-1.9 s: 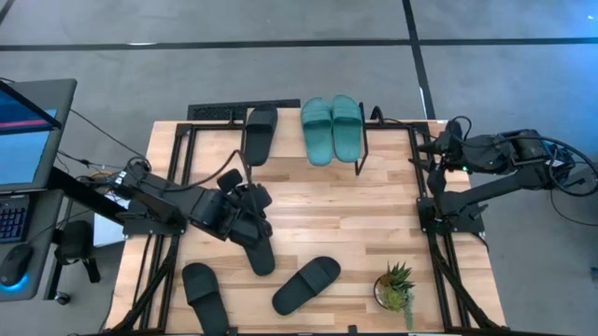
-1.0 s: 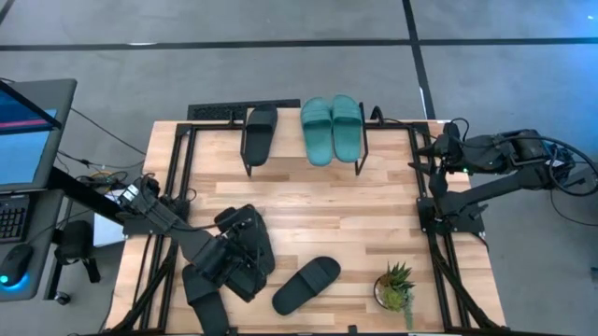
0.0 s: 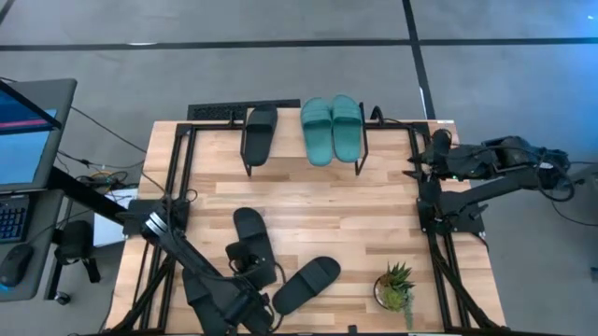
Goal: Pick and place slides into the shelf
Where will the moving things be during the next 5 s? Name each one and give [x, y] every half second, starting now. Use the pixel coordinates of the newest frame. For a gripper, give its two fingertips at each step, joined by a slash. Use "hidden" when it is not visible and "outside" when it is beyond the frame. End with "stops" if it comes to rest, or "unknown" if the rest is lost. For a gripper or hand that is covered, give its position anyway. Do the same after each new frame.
robot's left gripper: [256, 257]/[258, 264] [251, 253]/[255, 260] [247, 254]/[251, 260] [246, 235]/[250, 240] [250, 225]/[254, 232] [250, 232]/[254, 239] [254, 240]/[258, 248] [250, 234]/[253, 241] [247, 232]/[250, 239] [249, 227]/[252, 234] [248, 223]/[250, 227]
robot's right gripper: [403, 172]/[406, 161] [398, 179]/[400, 168] [395, 185]/[396, 174] stops

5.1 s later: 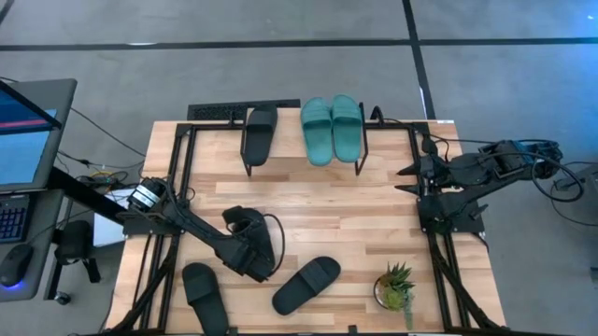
black slide sandal: [256, 241] [264, 223] [274, 175] [285, 142] [294, 128] [296, 123] [292, 125] [288, 125] [287, 127] stops
robot's left gripper: [249, 223]/[250, 224] [258, 206]/[258, 206] [265, 156]/[265, 156] [283, 121]/[283, 121] [297, 112]/[297, 112] [293, 103]/[293, 103] [287, 109]/[287, 109] [283, 109]/[283, 109] [282, 115]/[282, 115] [283, 121]/[283, 121] [282, 124]/[282, 124]

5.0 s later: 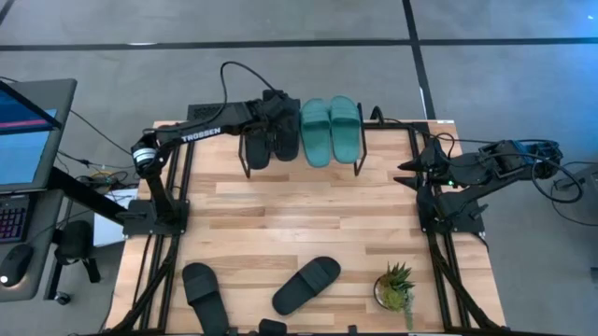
robot's left gripper: [282, 124]/[282, 124] [284, 123]/[284, 124] [283, 121]/[283, 127] [285, 117]/[285, 123] [282, 119]/[282, 125] [284, 123]/[284, 129] [290, 110]/[291, 115] [294, 109]/[294, 109] [301, 118]/[301, 118] [300, 121]/[301, 121] [297, 124]/[297, 124]

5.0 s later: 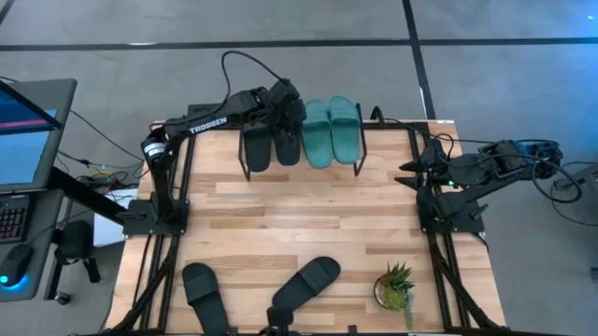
robot's left gripper: [297, 124]/[297, 124] [300, 126]/[300, 126] [299, 113]/[299, 113] [307, 100]/[307, 100] [306, 107]/[306, 107] [295, 139]/[295, 139] [270, 179]/[270, 179] [243, 229]/[243, 229] [250, 235]/[250, 235] [286, 259]/[286, 259] [276, 267]/[276, 267]
robot's right gripper: [395, 179]/[398, 169] [395, 179]/[398, 169] [397, 179]/[400, 169] [397, 179]/[400, 169] [395, 179]/[398, 169] [392, 177]/[393, 166] [392, 184]/[393, 173] [386, 199]/[384, 188] [353, 211]/[352, 199] [375, 209]/[371, 196] [389, 220]/[385, 208]

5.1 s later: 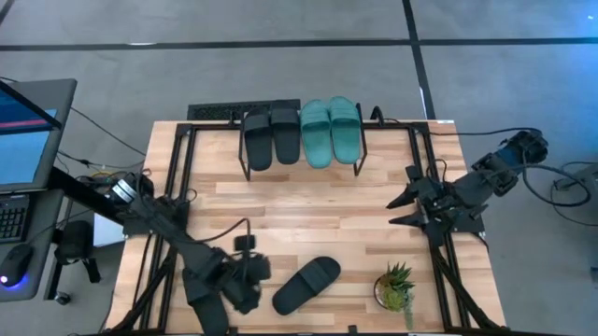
black slide sandal: [206, 300] [206, 300] [206, 300] [206, 300] [206, 300] [206, 300] [201, 291] [215, 276] [250, 246] [271, 235] [276, 236]
robot's left gripper: [265, 271]/[265, 271] [221, 302]/[221, 302] [201, 302]/[201, 302] [199, 298]/[201, 305] [198, 293]/[201, 304] [196, 291]/[199, 301] [190, 283]/[191, 287] [205, 264]/[205, 264] [241, 233]/[241, 233] [267, 226]/[267, 227] [265, 223]/[269, 233]

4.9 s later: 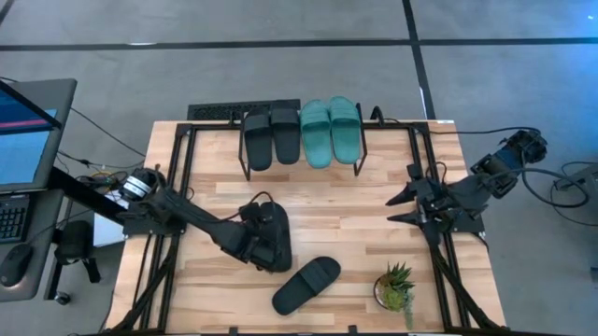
black slide sandal: [276, 236] [276, 236] [276, 236] [276, 236] [276, 236] [276, 236] [276, 236] [276, 236] [279, 233] [293, 220] [301, 216]
robot's left gripper: [267, 224]/[270, 232] [248, 214]/[254, 225] [213, 198]/[218, 211] [207, 193]/[212, 206] stops
robot's right gripper: [388, 218]/[386, 206] [370, 227]/[368, 214] [308, 233]/[309, 222] [279, 245]/[281, 234] [274, 241]/[276, 230] [272, 233]/[275, 223] [273, 232]/[275, 222] [274, 232]/[275, 222] [277, 220]/[277, 219] [293, 205]/[293, 205] [305, 203]/[305, 202]

